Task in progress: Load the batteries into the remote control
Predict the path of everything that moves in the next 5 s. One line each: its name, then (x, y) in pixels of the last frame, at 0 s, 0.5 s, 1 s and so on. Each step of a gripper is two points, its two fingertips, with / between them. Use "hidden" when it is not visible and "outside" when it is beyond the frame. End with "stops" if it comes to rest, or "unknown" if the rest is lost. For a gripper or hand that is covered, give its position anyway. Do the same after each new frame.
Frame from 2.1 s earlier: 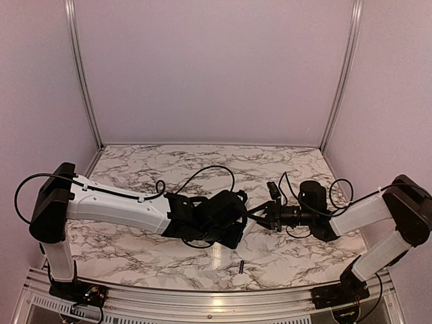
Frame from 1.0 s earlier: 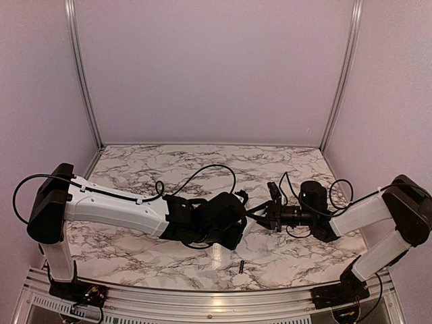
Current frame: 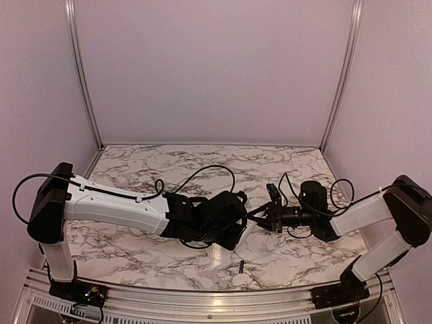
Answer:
white remote control: (246, 229) (245, 231) (245, 229) (245, 229) (245, 228) (243, 224) (242, 225) (242, 226) (242, 227) (243, 226) (259, 219)
orange battery: hidden (240, 234) (240, 232) (240, 233) (239, 231) (239, 229) (238, 229) (237, 233) (238, 234) (238, 233) (252, 225)
robot's left gripper: (231, 231)/(237, 233) (229, 233)/(238, 237) (224, 231)/(239, 237) (226, 233)/(240, 238) (228, 234)/(239, 237) (235, 232)/(240, 233) (232, 231)/(240, 232) (229, 224)/(238, 225) (230, 229)/(239, 230) (233, 227)/(240, 229) (217, 218)/(230, 223)
robot's right gripper: (247, 215)/(248, 218) (247, 218)/(247, 220) (246, 216)/(247, 218) (246, 217)/(246, 219) (246, 216)/(246, 218) (246, 211)/(246, 214) (245, 212)/(245, 214) (244, 214)/(244, 216) (244, 215)/(244, 216) (244, 214)/(244, 216) (262, 205)/(263, 207)

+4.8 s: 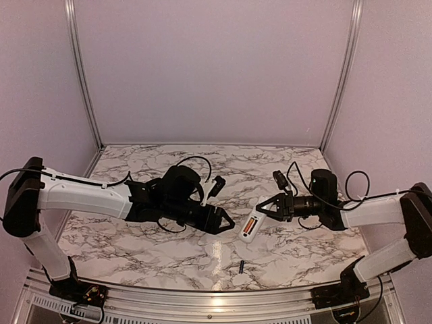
white remote control: (254, 219) (267, 217) (279, 214) (274, 218) (269, 222) (263, 226) (241, 230) (239, 228) (236, 226) stops
orange battery: (248, 225) (260, 224) (271, 221) (267, 224) (262, 228) (257, 232) (236, 238) hidden hidden hidden (231, 227)
black battery: (242, 267) (242, 267) (242, 267) hidden hidden hidden (224, 219) (231, 221) (237, 222) (238, 223) (237, 226)
robot's left gripper: (221, 222)/(234, 226) (220, 243)/(230, 249) (239, 254)/(248, 259) (237, 262)/(246, 268) (237, 264)/(239, 265) (211, 237)/(213, 238) (224, 219)/(226, 221) (236, 226)/(238, 228) (239, 222)/(241, 223) (236, 223)/(238, 224) (233, 226)/(241, 231)
robot's right gripper: (257, 208)/(257, 209) (269, 206)/(270, 207) (282, 203)/(284, 204) (284, 202)/(286, 203) (284, 204)/(286, 205) (263, 215)/(264, 216) (241, 219)/(242, 220) (237, 214)/(238, 216) (238, 212)/(238, 214) stops

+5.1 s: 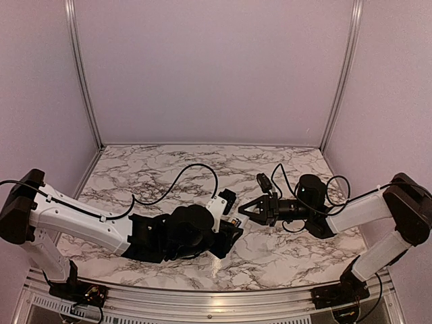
white remote control: (236, 223) (236, 224) (236, 228) (236, 233) (231, 241) (228, 247) (227, 249) stops
orange battery: (231, 227) (229, 230) (229, 234) (229, 239) (226, 249) (224, 257) (223, 259) (223, 260) stops
black battery: (236, 227) (234, 229) (234, 235) (234, 240) (230, 250) (228, 257) (227, 260) stops
robot's left gripper: (232, 226)/(241, 231) (222, 218)/(233, 222) (210, 222)/(226, 227) (218, 223)/(227, 237) (218, 242)/(219, 252) (218, 245)/(220, 254) (223, 246)/(224, 254) (225, 248)/(226, 254) (227, 252)/(227, 258) (225, 251)/(225, 261) (223, 246)/(224, 258)
robot's right gripper: (239, 209)/(239, 212) (239, 211)/(239, 213) (238, 215)/(238, 217) (236, 221)/(236, 223) (227, 230)/(228, 231) (225, 238)/(226, 238) (225, 238)/(226, 238) (226, 238)/(226, 239) (224, 241)/(225, 242) stops

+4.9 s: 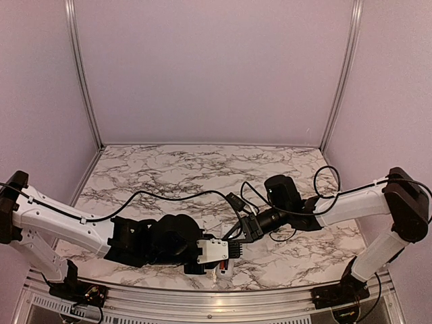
white remote control: (225, 251) (225, 252) (225, 252) (226, 253) (227, 254) (228, 254) (230, 253) (231, 252) (228, 249) (228, 242) (227, 232)
orange battery: (221, 263) (221, 263) (221, 263) (222, 264) (224, 265) (225, 266) (227, 265) hidden hidden (223, 250) (223, 242)
black battery: (225, 263) (225, 263) (225, 264) (226, 265) (228, 266) (229, 266) (231, 265) hidden hidden (227, 250) (227, 243)
robot's left gripper: (223, 246)/(224, 259) (224, 246)/(225, 256) (225, 250)/(225, 258) (226, 254)/(226, 258) (227, 256)/(227, 260) (228, 258)/(228, 262) (231, 257)/(231, 260) (232, 257)/(232, 260) (230, 257)/(229, 265) (214, 232)/(222, 260) (203, 221)/(221, 239)
robot's right gripper: (223, 241)/(224, 241) (223, 241)/(224, 242) (222, 241)/(223, 241) (223, 242)/(224, 242) (223, 243)/(224, 244) (224, 244)/(225, 244) (226, 242)/(227, 243) (227, 240)/(228, 241) (226, 237)/(227, 238) (225, 229)/(226, 229) (226, 220)/(226, 220)

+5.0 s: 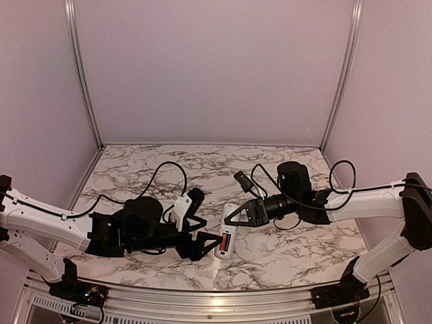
white remote control: (227, 231) (228, 230) (235, 226) (253, 218) (258, 221) (254, 230) (246, 230) (240, 229) (238, 227) (226, 236) (216, 244)
orange battery: (223, 242) (223, 240) (230, 236) (247, 226) (253, 228) (249, 236) (241, 236) hidden hidden hidden hidden
black battery: (227, 242) (228, 241) (234, 237) (251, 227) (257, 229) (252, 236) (244, 237) hidden hidden hidden hidden
robot's left gripper: (206, 223)/(222, 239) (218, 235)/(228, 244) (221, 235)/(229, 241) (196, 197)/(213, 205) (205, 206)/(219, 217) (206, 214)/(217, 225) (195, 211)/(212, 224) (225, 223)/(243, 236) (234, 225)/(245, 232) (218, 236)/(228, 245) (207, 244)/(216, 254)
robot's right gripper: (226, 220)/(226, 220) (226, 219)/(226, 219) (226, 218)/(226, 218) (255, 202)/(256, 203) (259, 213)/(261, 214) (253, 220)/(255, 221) (246, 220)/(248, 222) (241, 215)/(242, 216) (240, 214)/(242, 216) (246, 209)/(251, 214) (257, 206)/(262, 210)

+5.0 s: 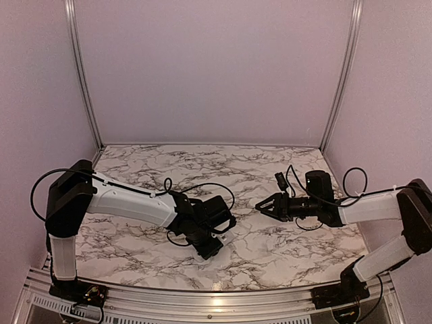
white battery cover: hidden hidden hidden hidden hidden (216, 221) (215, 205) (214, 191) (215, 194) stops
robot's left gripper: (207, 244)/(216, 254) (205, 240)/(218, 259) (205, 200)/(219, 215) (211, 214)/(221, 226) (213, 216)/(219, 223) (213, 215)/(217, 220) (213, 202)/(218, 205) (216, 180)/(221, 181) (204, 181)/(215, 183) (186, 179)/(199, 181) (180, 181)/(194, 183)
robot's right gripper: (257, 206)/(262, 210) (257, 207)/(263, 210) (260, 200)/(265, 202) (261, 199)/(266, 201) (261, 199)/(266, 201) (261, 201)/(264, 202) (254, 205)/(257, 206) (227, 198)/(231, 198) (220, 193)/(226, 192) (217, 190)/(222, 188) (210, 190)/(214, 189)

